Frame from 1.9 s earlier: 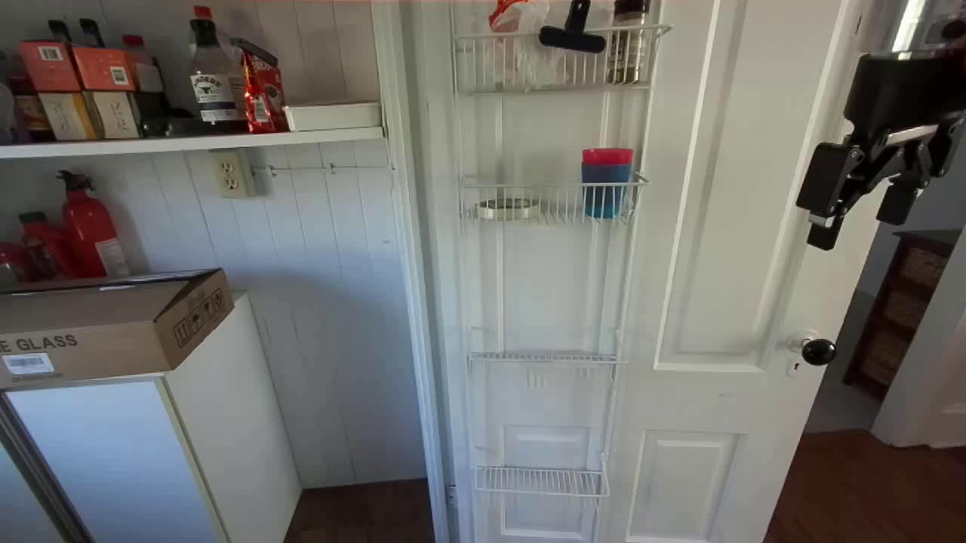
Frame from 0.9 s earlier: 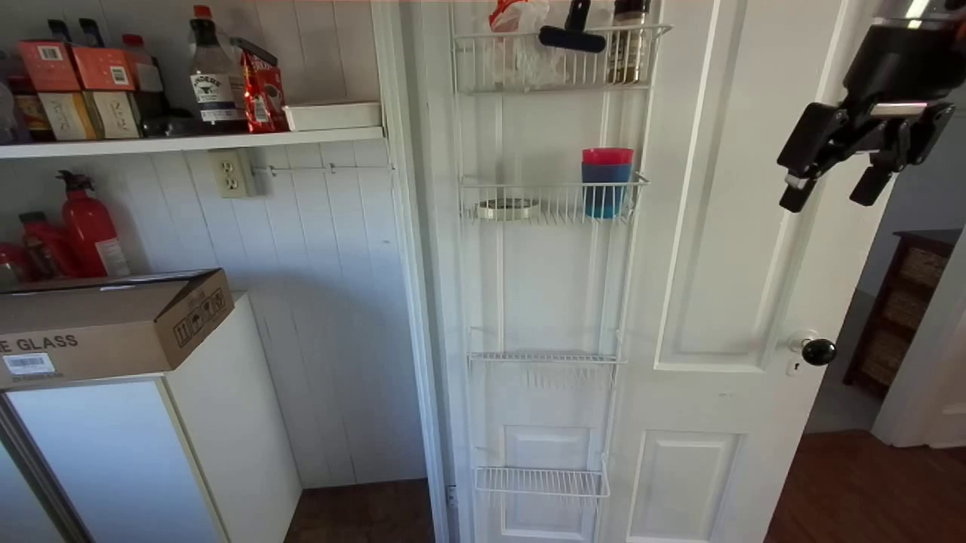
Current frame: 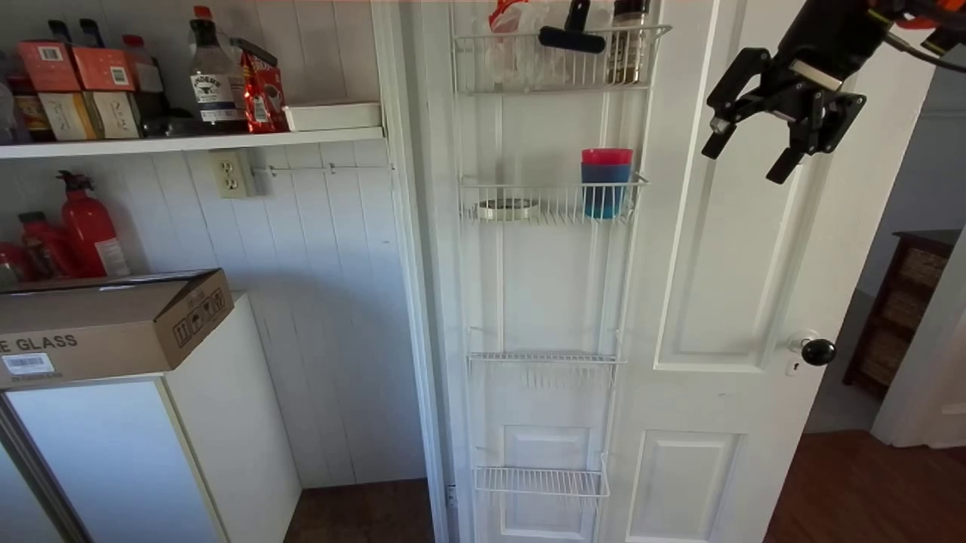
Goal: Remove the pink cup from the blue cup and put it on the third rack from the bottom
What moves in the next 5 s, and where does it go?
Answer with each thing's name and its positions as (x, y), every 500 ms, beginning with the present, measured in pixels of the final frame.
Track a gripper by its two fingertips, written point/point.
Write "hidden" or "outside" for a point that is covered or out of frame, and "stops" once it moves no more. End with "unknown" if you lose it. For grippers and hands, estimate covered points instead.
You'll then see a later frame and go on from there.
gripper: (771, 180)/(711, 159) (768, 182)/(708, 152) (733, 183)/(682, 135) (697, 174)/(657, 125) (679, 178)/(642, 133) (674, 180)/(636, 137) (666, 179)/(628, 136) (659, 191)/(624, 155) (652, 184)/(628, 160) (653, 177)/(631, 158) (653, 170)/(633, 154)

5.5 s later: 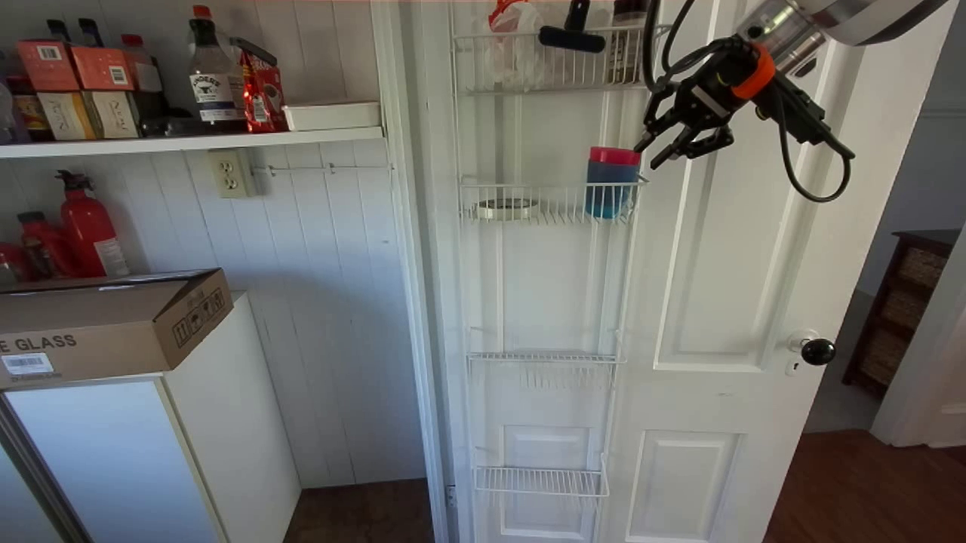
pink cup: (611, 178) (613, 176) (613, 166) (618, 157) (623, 160) (622, 157) (625, 143) (636, 130) (662, 121) (687, 112) (722, 159)
blue cup: (610, 190) (610, 188) (607, 176) (612, 168) (619, 170) (612, 186) (608, 189) stops
gripper: (651, 165)/(635, 153) (647, 163)/(636, 155) (642, 160)/(641, 159) (648, 148)/(647, 148) (655, 147)/(653, 146) (653, 147)/(651, 146) (657, 136)/(655, 135) (663, 126)/(662, 125) (682, 122)/(681, 120) (718, 109)/(716, 108) (758, 154)/(756, 153)

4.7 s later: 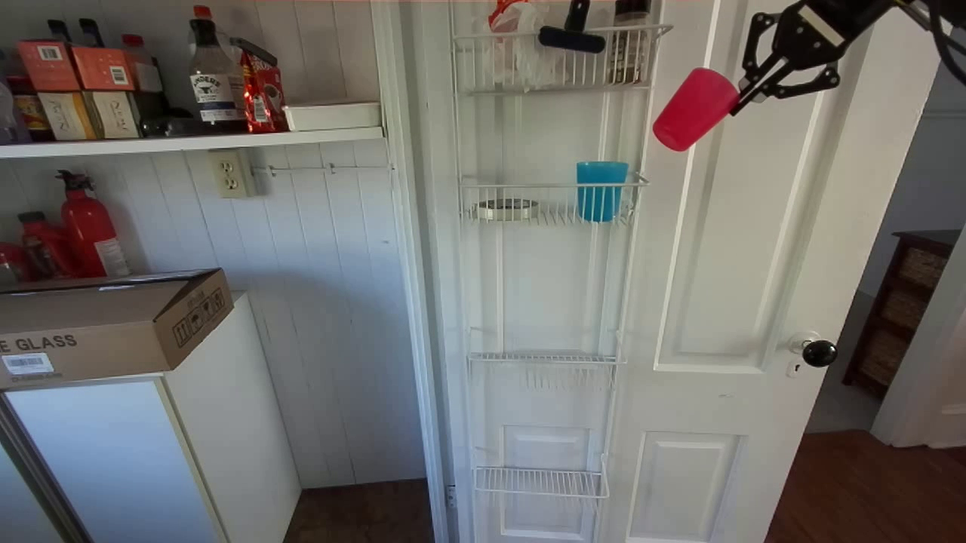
pink cup: (696, 109) (736, 184) (738, 257) (725, 280) (709, 296) (671, 294) (645, 297) (622, 310) (611, 316) (601, 322) (596, 325)
gripper: (730, 113)/(729, 112) (771, 179)/(769, 178) (775, 251)/(772, 250) (744, 289)/(742, 288) (742, 289)/(740, 288) (705, 291)/(703, 290) (678, 297)/(676, 296) (652, 309)/(651, 308) (632, 323)/(631, 322) (624, 323)/(622, 322) (618, 323)/(617, 322)

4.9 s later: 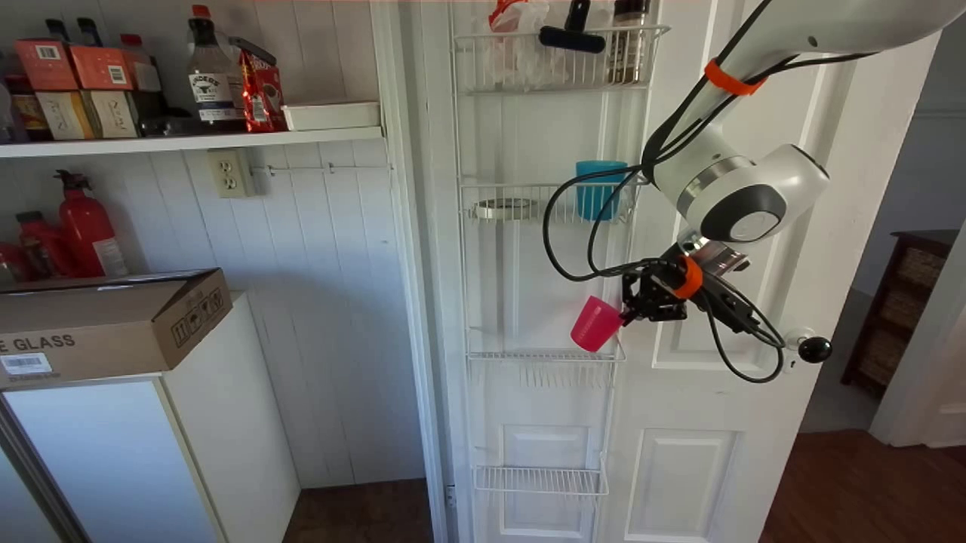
pink cup: (596, 324) (594, 326) (595, 327) (599, 329) (603, 333) (607, 338) (606, 339) (602, 340) (594, 348) stops
gripper: (621, 322)/(620, 322) (616, 323)/(615, 322) (619, 322)/(618, 322) (622, 321)/(621, 320) (626, 320)/(624, 320) (637, 337)/(635, 336) (634, 337)/(632, 336) (630, 335)/(628, 334) (626, 338)/(624, 337) (637, 345)/(615, 335) (666, 332)/(621, 309)

